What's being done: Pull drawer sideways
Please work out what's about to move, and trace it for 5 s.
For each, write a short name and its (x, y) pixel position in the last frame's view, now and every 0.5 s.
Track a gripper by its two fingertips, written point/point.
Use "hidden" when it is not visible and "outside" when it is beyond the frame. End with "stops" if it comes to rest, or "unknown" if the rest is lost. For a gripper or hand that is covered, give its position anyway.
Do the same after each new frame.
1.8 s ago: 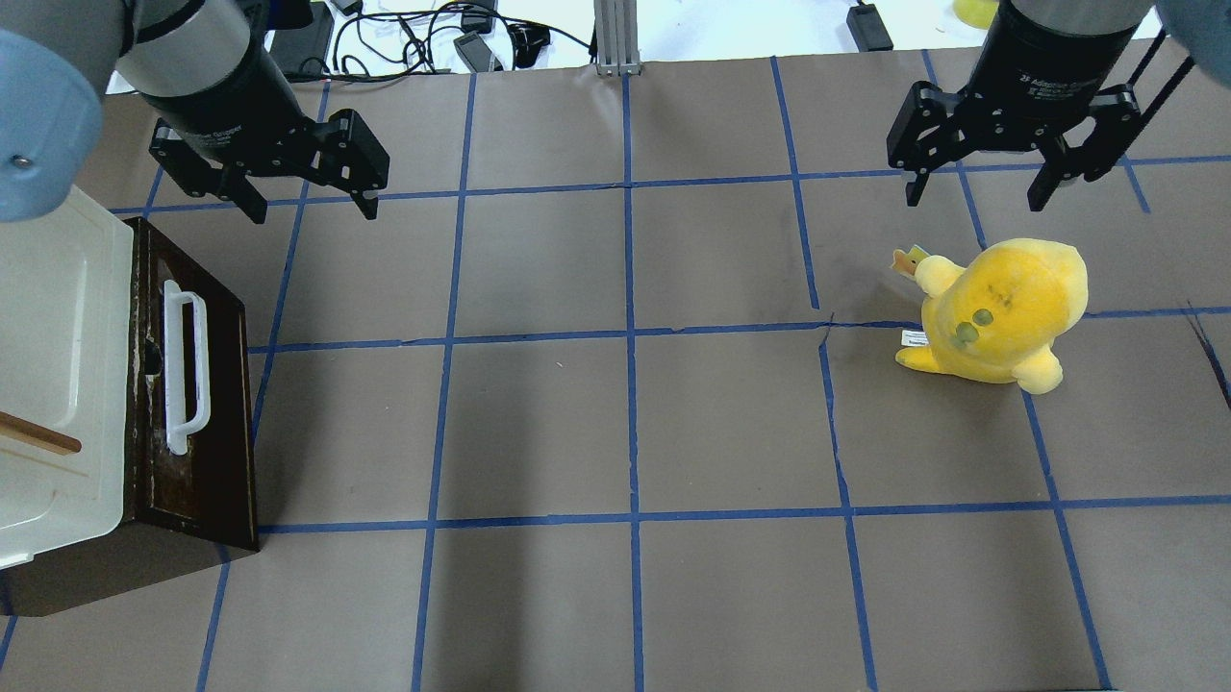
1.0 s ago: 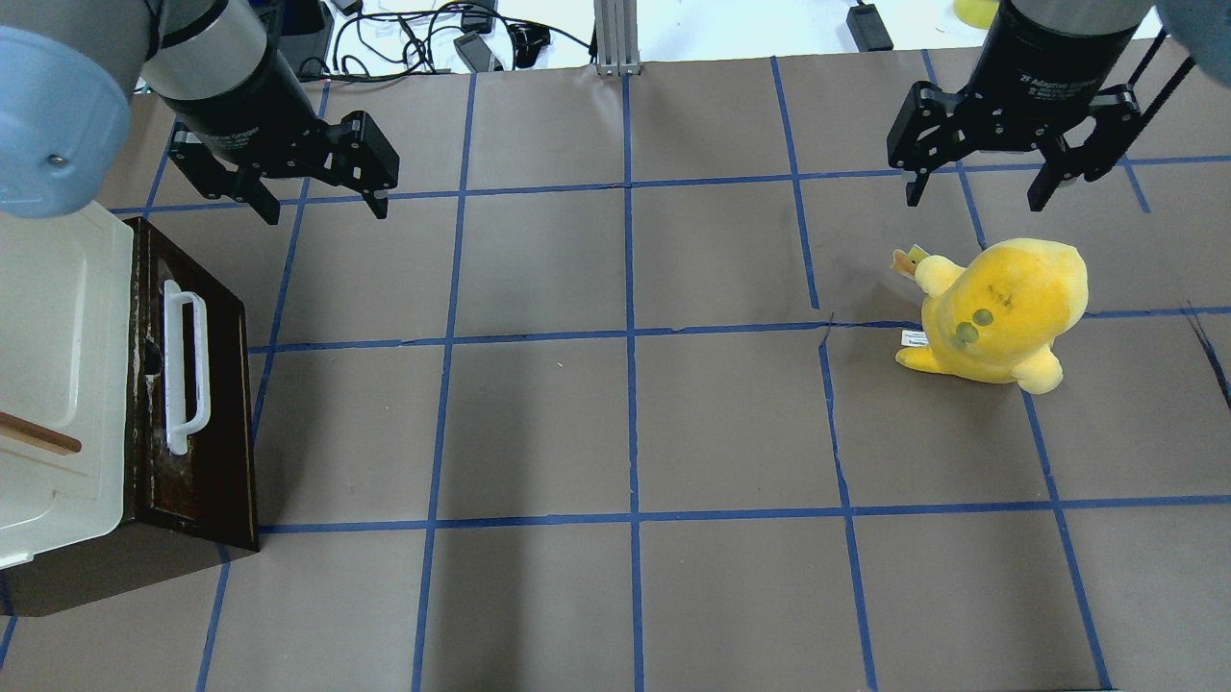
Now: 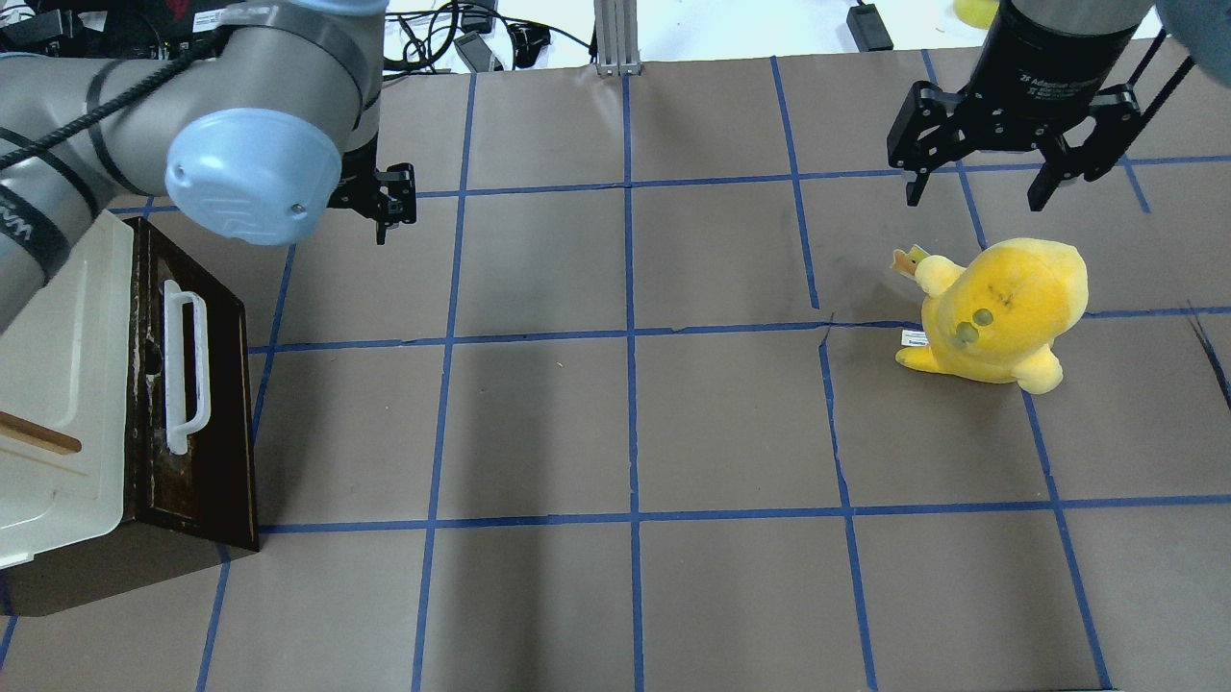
robot's left gripper: (264, 247)/(356, 256) (219, 277)/(301, 303) (197, 296)/(272, 326) (182, 285)/(246, 321) (157, 298)/(215, 335) (162, 303)/(218, 339) (174, 317)/(210, 341) (172, 326)/(198, 343) (176, 327)/(196, 340) (181, 328)/(196, 338) (188, 324)/(202, 334)

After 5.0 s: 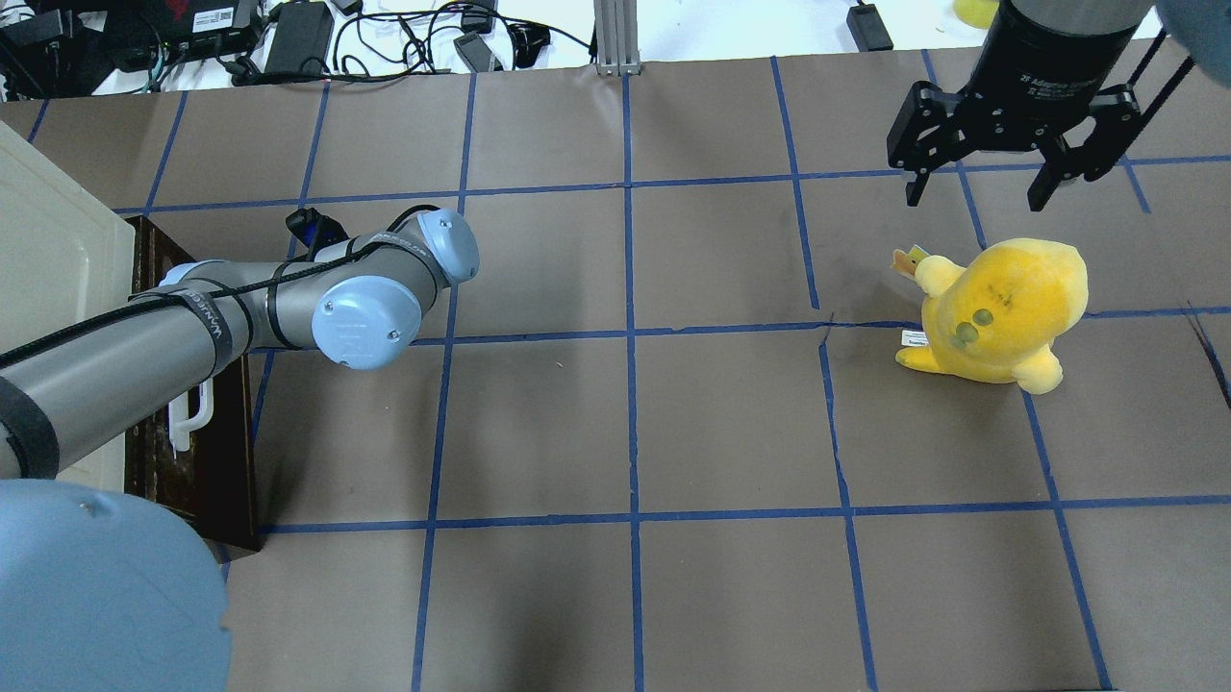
dark wooden drawer with white handle: (127, 381) (137, 376) (149, 375) (166, 371) (180, 369) (191, 367) (203, 366) stops
robot's left gripper: (189, 324)/(203, 333) (203, 317)/(217, 326) (210, 314)/(224, 324) (231, 304)/(244, 313) (251, 298)/(265, 307) (265, 295)/(279, 305) (271, 291)/(285, 301) (279, 285)/(292, 295) (277, 285)/(292, 297) (263, 260)/(317, 303) (326, 236)/(397, 267)

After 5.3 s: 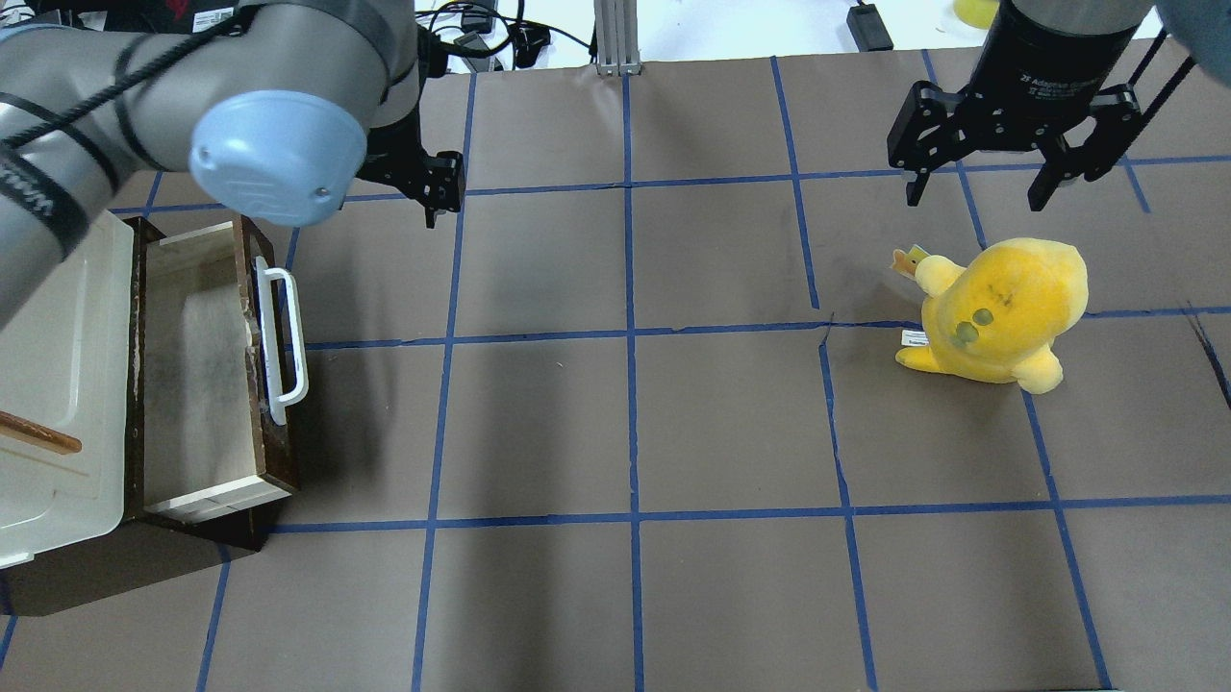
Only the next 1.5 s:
robot's left gripper: (342, 206)/(426, 223) (258, 209)/(358, 203) (228, 222)/(333, 218) (220, 214)/(325, 209)

